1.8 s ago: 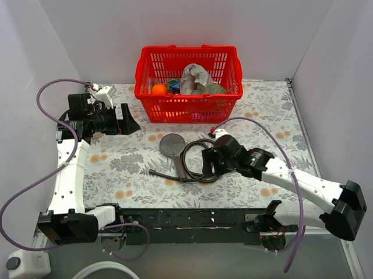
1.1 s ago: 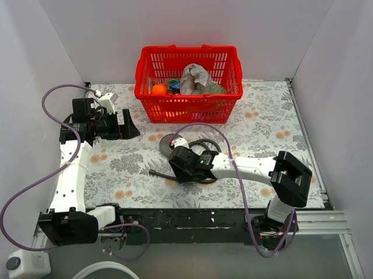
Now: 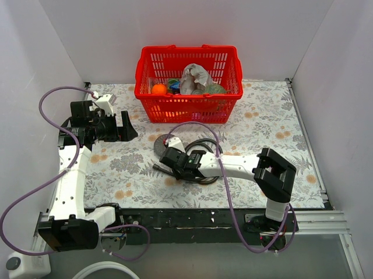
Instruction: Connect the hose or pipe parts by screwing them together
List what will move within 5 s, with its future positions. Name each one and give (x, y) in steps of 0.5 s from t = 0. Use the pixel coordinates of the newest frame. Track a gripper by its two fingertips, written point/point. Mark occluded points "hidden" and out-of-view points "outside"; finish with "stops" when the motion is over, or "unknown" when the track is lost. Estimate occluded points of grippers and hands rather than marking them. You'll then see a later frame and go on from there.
gray shower head: (170, 156) (162, 157) (157, 155) (147, 150) (142, 146) (140, 142) (136, 135) (133, 131) (130, 127) (128, 124) (125, 123)
robot's left gripper: (118, 134)/(137, 134) (121, 140)/(139, 136) (127, 151)/(143, 142) (125, 133)/(134, 119) (112, 126)/(118, 111) (112, 130)/(118, 116) (118, 134)/(122, 118) (126, 124)/(128, 115) (127, 118)/(128, 110) (126, 114)/(127, 107) (127, 111)/(127, 107)
robot's right gripper: (178, 173)/(184, 170) (168, 166)/(174, 163) (165, 161)/(171, 159) (152, 155)/(159, 152) (147, 146)/(155, 142) (145, 142)/(152, 139) (140, 137)/(148, 133) (136, 135)/(144, 132) (136, 136)/(144, 133) (135, 142)/(143, 138) (132, 142)/(140, 138)

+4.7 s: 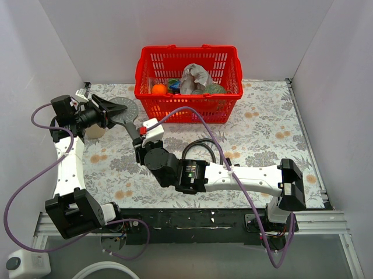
gray shower head: (126, 123) (125, 122) (128, 123) (124, 132) (123, 140) (121, 142) (121, 143) (123, 144) (121, 144) (121, 144) (125, 145)
robot's left gripper: (126, 113)/(126, 106) (127, 111)/(127, 107) (130, 113)/(130, 109) (126, 121)/(127, 118) (124, 130)/(125, 127) (122, 134)/(123, 131) (121, 134)/(122, 131) (120, 135)/(121, 132) stops
robot's right gripper: (134, 143)/(142, 139) (131, 142)/(140, 138) (151, 170)/(169, 157) (180, 174)/(197, 162) (175, 178)/(189, 164) (158, 170)/(167, 157) (159, 173)/(164, 164) (156, 170)/(160, 164) (154, 167)/(156, 164) (155, 168)/(158, 164) (156, 167)/(157, 167)

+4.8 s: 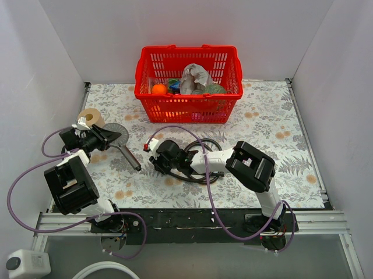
gray shower head: (121, 145) (134, 145) (142, 145) (144, 148) (144, 152) (144, 155) (144, 155) (143, 155) (142, 154) (142, 154) (139, 152)
robot's left gripper: (119, 136)/(120, 134) (123, 135)/(125, 132) (143, 131)/(145, 129) (142, 143)/(144, 140) (141, 144)/(143, 142) (140, 147)/(142, 144) (140, 147)/(142, 145) (140, 147)/(142, 145) (139, 147)/(141, 144) (138, 147)/(140, 144) (135, 145)/(137, 143)
robot's right gripper: (156, 168)/(158, 165) (166, 174)/(167, 173) (172, 180)/(173, 179) (169, 172)/(170, 171) (166, 176)/(167, 174) (172, 182)/(173, 181) (167, 183)/(168, 182) (164, 182)/(165, 181) (165, 179)/(166, 178) (165, 178)/(167, 177) (163, 175)/(164, 174)

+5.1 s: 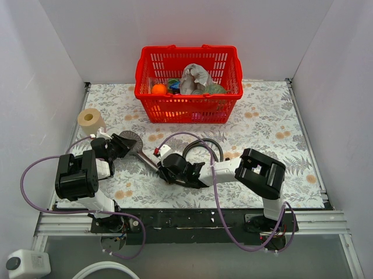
gray shower head: (138, 151) (138, 148) (139, 149) (140, 152) (145, 160) (142, 160) stops
robot's left gripper: (134, 144)/(136, 141) (134, 140)/(137, 138) (134, 140)/(136, 138) (136, 142)/(138, 140) (142, 151)/(144, 149) (138, 151)/(140, 149) (138, 151)/(140, 149) (137, 151)/(139, 149) stops
robot's right gripper: (162, 173)/(163, 172) (162, 172)/(163, 171) (161, 172)/(164, 170) (157, 175)/(163, 171) (162, 151)/(169, 145) (175, 179)/(178, 171) (175, 193)/(176, 184) (170, 193)/(172, 186) (168, 191)/(168, 190) (164, 187)/(165, 187) (165, 185)/(165, 185)

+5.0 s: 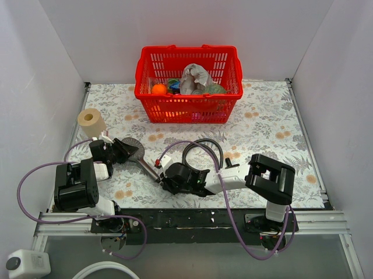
gray shower head: (140, 159) (139, 158) (139, 158) (139, 158) (139, 158) (139, 158) (139, 158) (138, 158) (138, 157) (136, 154) (135, 150)
robot's left gripper: (134, 151)/(136, 148) (134, 150)/(136, 148) (133, 150)/(135, 148) (133, 150)/(135, 148) (133, 150)/(135, 148) (133, 150)/(135, 148) (133, 150)/(135, 147) (132, 150)/(135, 147) (132, 149)/(134, 147) (130, 148)/(132, 145) (132, 142)/(134, 139)
robot's right gripper: (165, 185)/(165, 185) (163, 183)/(164, 183) (162, 184)/(162, 184) (165, 184)/(165, 183) (166, 184)/(166, 183) (163, 183)/(163, 182) (164, 181)/(164, 181) (161, 181)/(161, 181) (161, 180)/(161, 180) (161, 176)/(161, 176) (159, 176)/(159, 176)

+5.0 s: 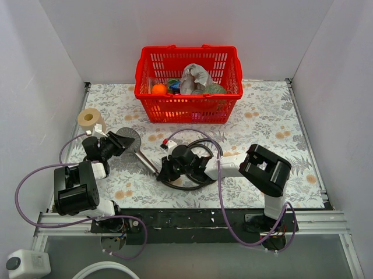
gray shower head: (135, 150) (135, 147) (136, 147) (138, 156) (137, 160) (135, 160) (134, 160) stops
black coiled hose: (199, 165) (198, 165) (198, 166) (198, 170) (197, 174) (197, 170) stops
robot's left gripper: (132, 141)/(134, 139) (134, 137)/(135, 135) (135, 136)/(136, 134) (137, 144)/(138, 142) (135, 149)/(136, 146) (130, 149)/(132, 146) (131, 150)/(132, 147) (130, 150)/(132, 147) (130, 149)/(132, 147) (130, 149)/(132, 146) (130, 146)/(131, 144)
robot's right gripper: (159, 176)/(159, 176) (158, 174)/(158, 174) (156, 176)/(156, 176) (157, 164)/(160, 164) (158, 147)/(166, 145) (149, 174)/(157, 164) (154, 182)/(162, 170) (153, 185)/(159, 175) (153, 182)/(157, 176) stops

